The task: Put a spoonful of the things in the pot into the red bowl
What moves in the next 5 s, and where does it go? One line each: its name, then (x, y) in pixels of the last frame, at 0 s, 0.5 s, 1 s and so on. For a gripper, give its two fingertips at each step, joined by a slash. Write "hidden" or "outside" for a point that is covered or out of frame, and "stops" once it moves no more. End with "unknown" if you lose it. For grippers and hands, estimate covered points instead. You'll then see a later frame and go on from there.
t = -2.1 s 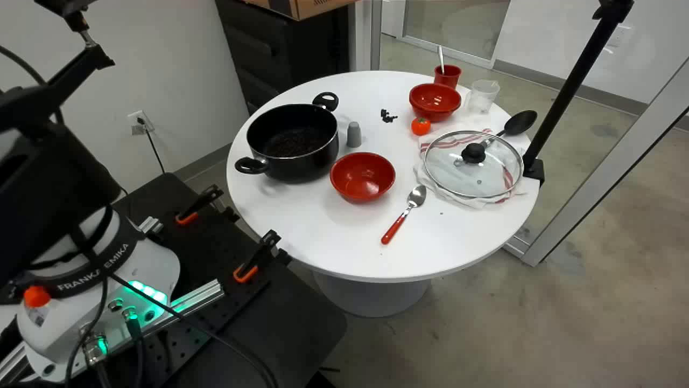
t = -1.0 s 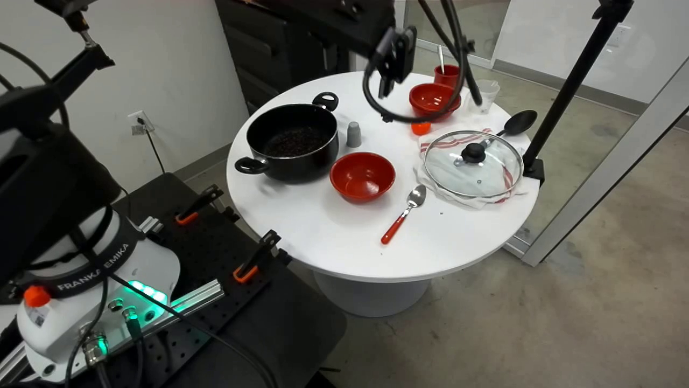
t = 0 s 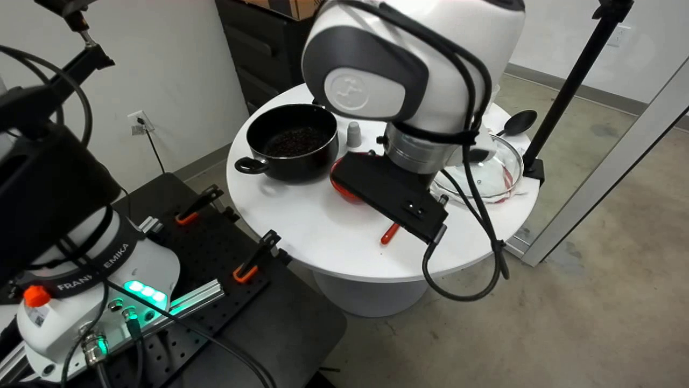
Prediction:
gripper: (410, 229)/(370, 202) (402, 275)/(363, 250) (382, 265)/(345, 244) (386, 232)/(349, 217) (401, 237)/(364, 221) (404, 236)/(369, 220) (404, 232)/(371, 218) (409, 233)/(373, 219) (412, 247)/(377, 232) (399, 245)/(378, 235) (393, 243)/(384, 238)

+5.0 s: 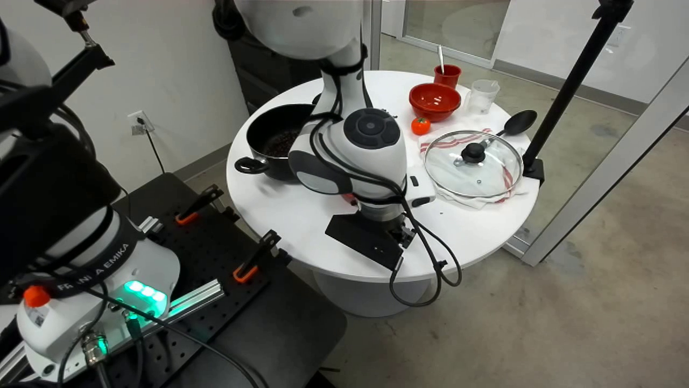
red-handled metal spoon: hidden hidden hidden hidden hidden hidden (347, 112) (360, 95) (374, 78) (383, 71) (381, 84)
gripper: (393, 243)/(384, 238) (397, 247)/(375, 235) (388, 244)/(380, 239) (385, 228)/(379, 223) (417, 168)/(411, 163) (381, 163)/(374, 158) (333, 138)/(325, 133) (334, 37)/(325, 34) (377, 65)/(368, 63) (383, 88)/(376, 86) (384, 92)/(377, 90)

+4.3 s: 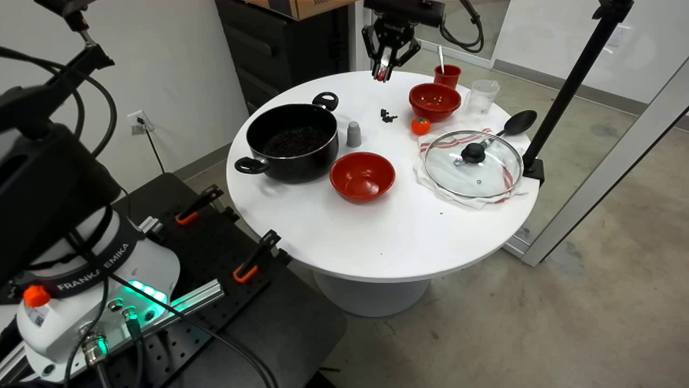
red-handled metal spoon: (383, 67) (381, 80) (380, 93) (378, 106) (359, 116) (338, 125) (301, 132) (293, 112) (300, 107) (299, 107) (295, 106)
gripper: (385, 82)/(377, 80) (383, 92)/(376, 90) (385, 91)/(377, 90) (394, 114)/(387, 113) (396, 137)/(389, 136) (380, 141)/(374, 142) (336, 155)/(330, 157) (332, 138)/(326, 139) (334, 126)/(327, 128) (339, 136)/(333, 140) (336, 132)/(331, 136)

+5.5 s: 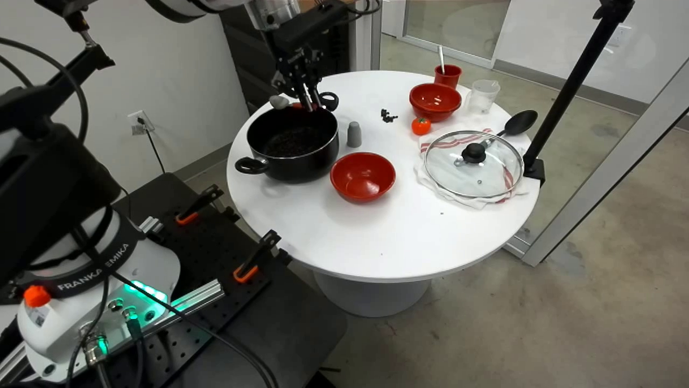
red-handled metal spoon: (291, 105) (312, 118) (321, 144) (327, 149) (301, 137) (290, 131) (285, 137) (288, 155) (285, 151) stops
gripper: (318, 103)/(312, 108) (331, 99)/(324, 104) (333, 137)/(326, 141) (339, 152)/(331, 155) (310, 142)/(302, 144) (282, 125)/(274, 126) (284, 133)/(276, 133) (277, 149)/(270, 147) (266, 137)/(259, 135) (273, 141)/(267, 138) (273, 138)/(267, 136)

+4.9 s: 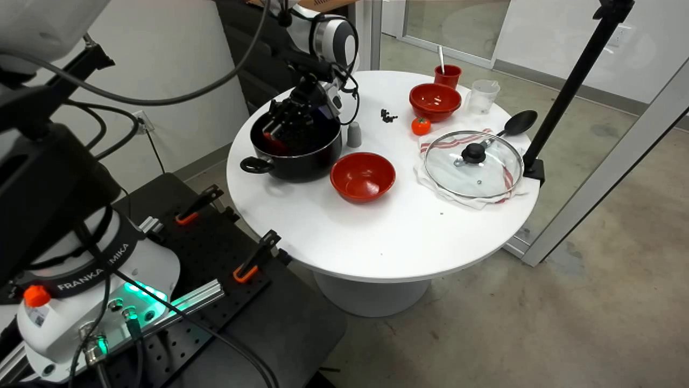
red-handled metal spoon: (284, 149) hidden hidden hidden (323, 148) (322, 141) (328, 129) (354, 140) (381, 154) (407, 182) (410, 205)
black two-handled pot: (296, 140) (301, 139) (307, 138) (311, 140) stops
gripper: (272, 139)/(266, 136) (280, 136)/(274, 133) (308, 143)/(301, 141) (330, 157)/(323, 155) (330, 157)/(322, 156) (325, 152)/(318, 151) (336, 138)/(328, 138) (363, 145)/(354, 144) (393, 171)/(383, 170) (427, 206)/(416, 204) (431, 227)/(421, 227)

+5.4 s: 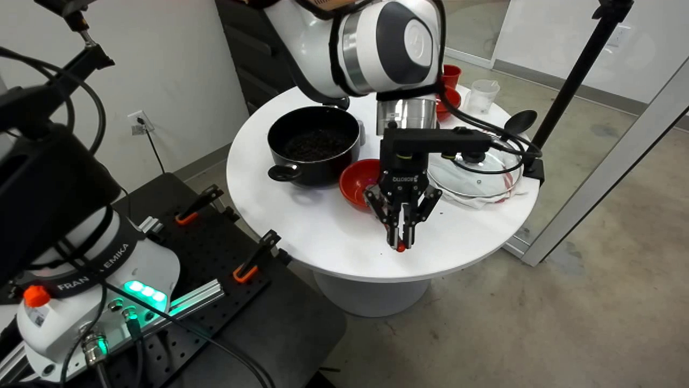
red-handled metal spoon: (395, 223) (366, 213) (356, 188) (371, 179) (384, 176) (396, 174) (404, 168) (409, 157) (418, 149) (421, 154) (415, 166)
gripper: (409, 246)/(399, 247) (374, 238)/(364, 239) (361, 212)/(352, 212) (376, 202)/(366, 202) (398, 194)/(388, 196) (417, 193)/(408, 195) (425, 184)/(417, 188) (429, 171)/(422, 176) (438, 160)/(430, 166) (450, 162)/(443, 169) (424, 190)/(416, 195)

